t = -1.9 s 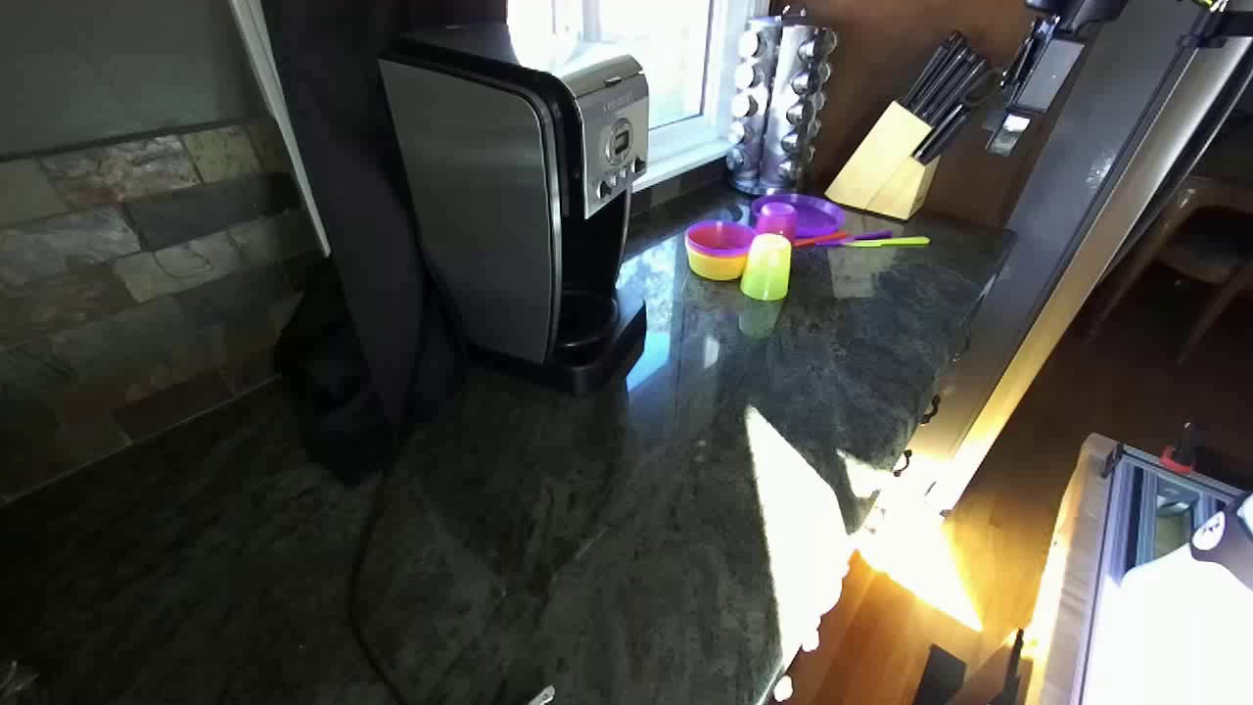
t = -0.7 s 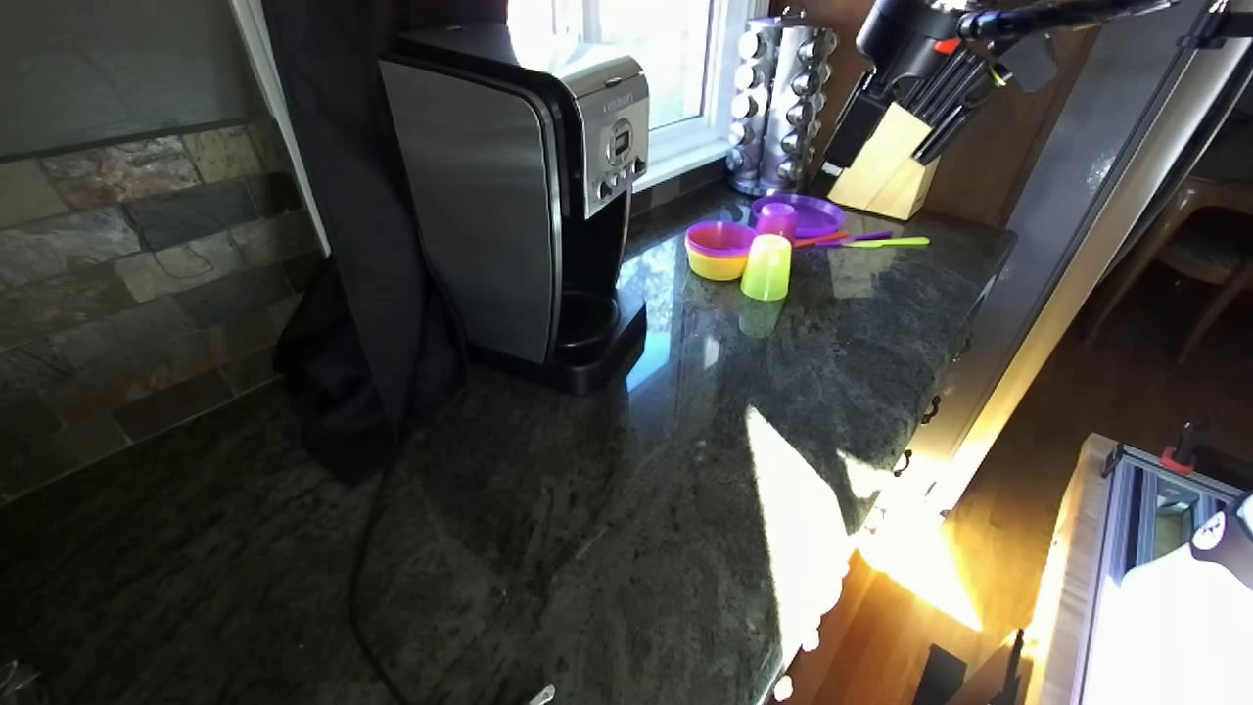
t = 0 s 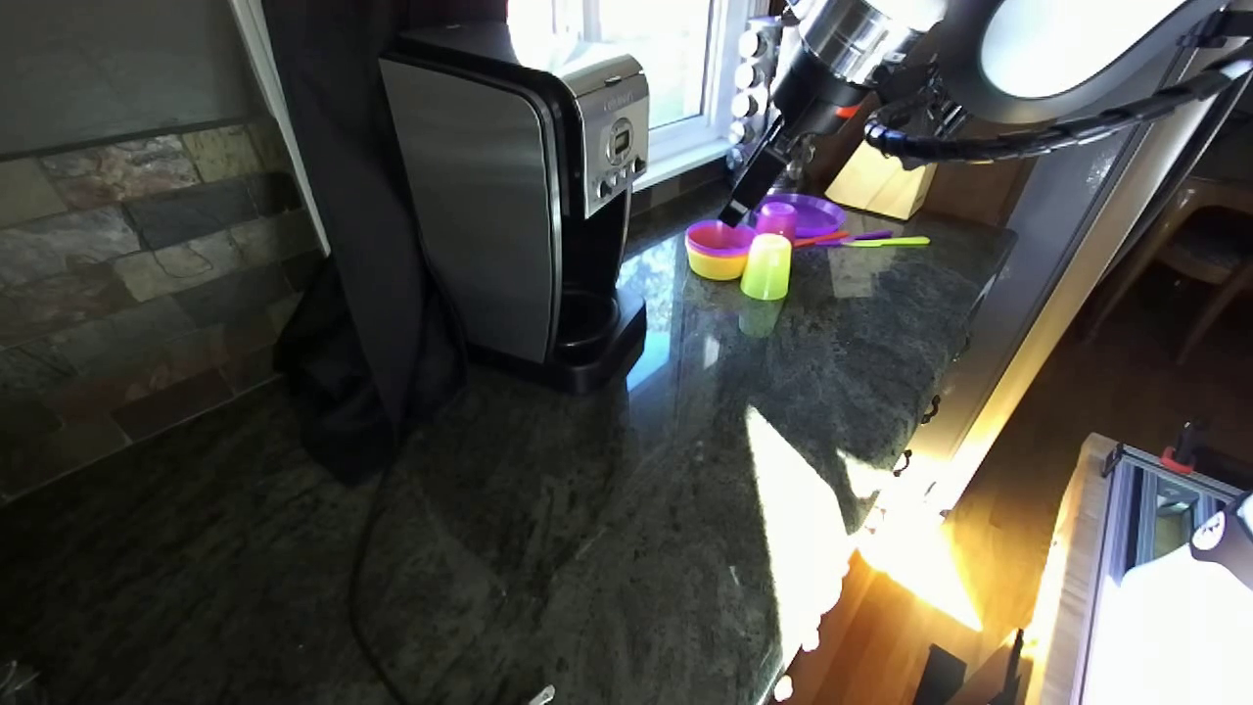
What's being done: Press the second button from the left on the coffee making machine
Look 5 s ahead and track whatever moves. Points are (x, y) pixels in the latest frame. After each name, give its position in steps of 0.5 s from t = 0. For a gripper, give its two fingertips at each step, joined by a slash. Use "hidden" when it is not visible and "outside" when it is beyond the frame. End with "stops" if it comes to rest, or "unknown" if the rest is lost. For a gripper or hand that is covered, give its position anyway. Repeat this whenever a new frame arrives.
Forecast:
gripper: (750, 181)/(728, 221) (712, 182)/(690, 214) (673, 186)/(665, 195) (660, 193)/(659, 193) (660, 192)/(660, 192) (660, 187)/(660, 187) (649, 180)/(649, 180) (645, 181)/(644, 181) (634, 184)/(634, 184) stops

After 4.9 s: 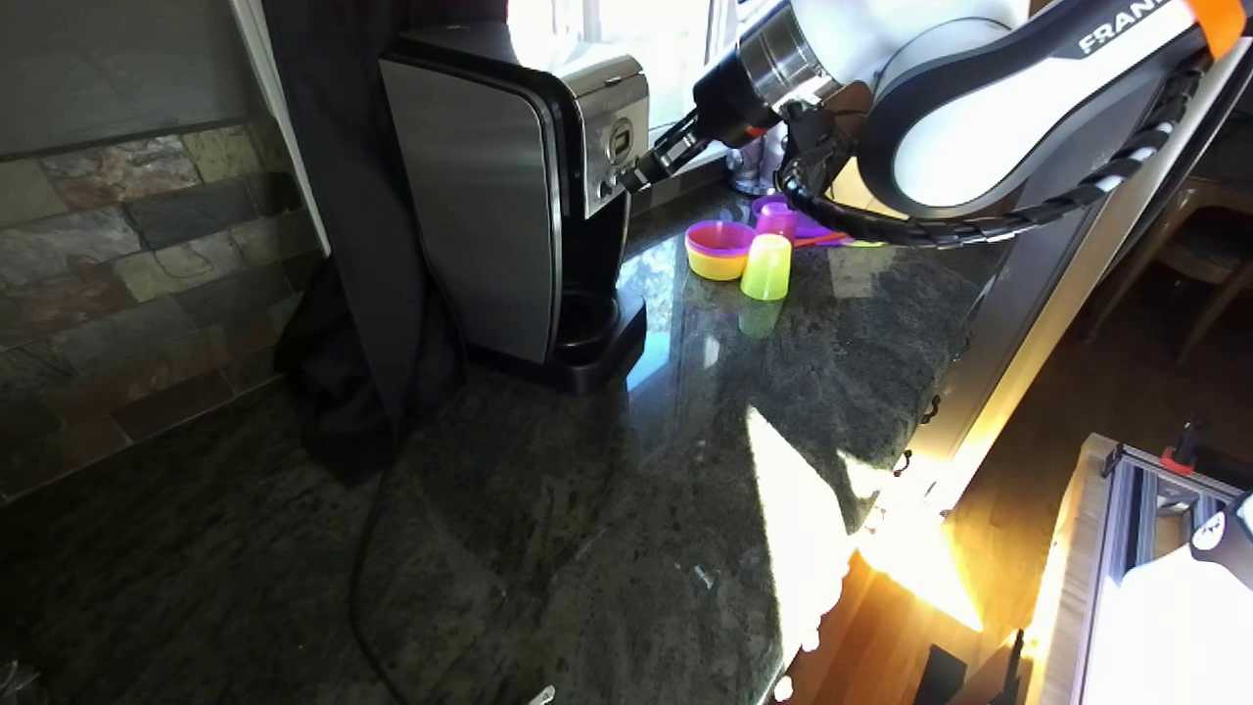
gripper: (627, 185)/(626, 185) (627, 185)/(626, 186) (627, 186)/(626, 186) (631, 176)/(630, 177) (630, 177)/(630, 177) (613, 185)/(612, 185) (614, 180)/(613, 180) (661, 215)/(653, 220) (718, 227)/(696, 249) (775, 202)/(753, 227) (797, 166)/(778, 191)

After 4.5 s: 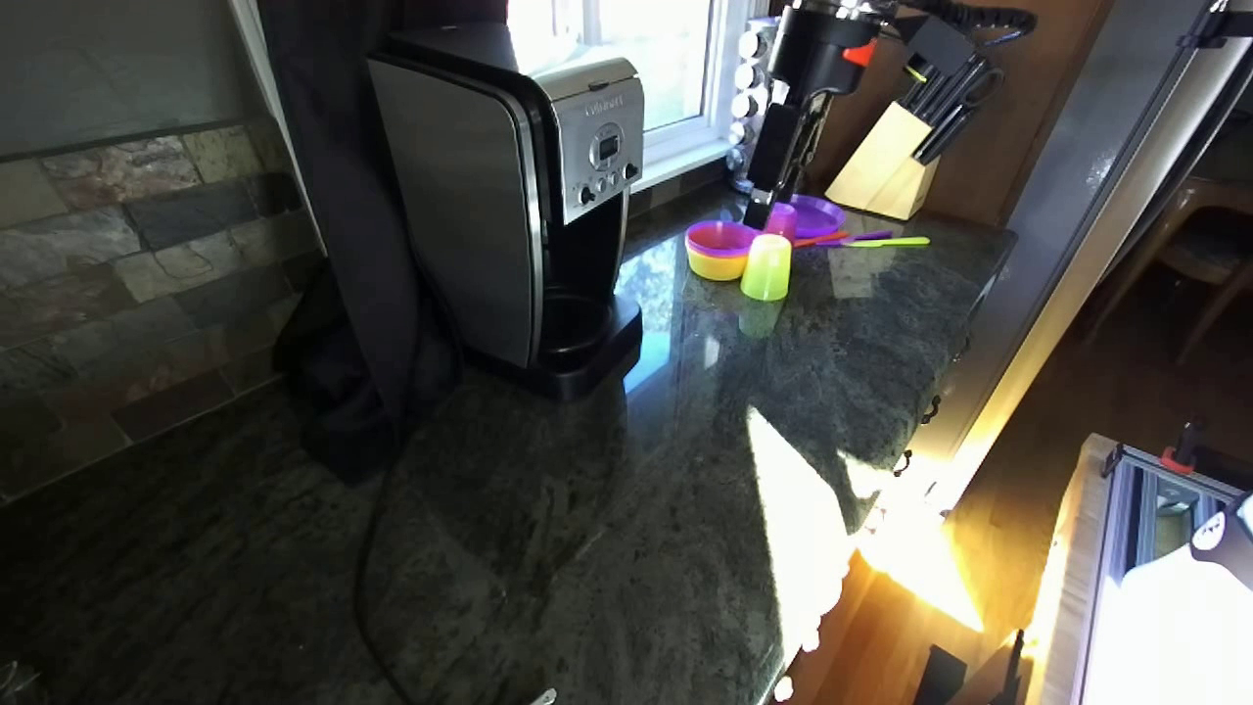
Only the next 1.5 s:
gripper: (778, 200)/(756, 226) (798, 163)/(779, 189) (796, 113)/(774, 145) (792, 98)/(768, 132)

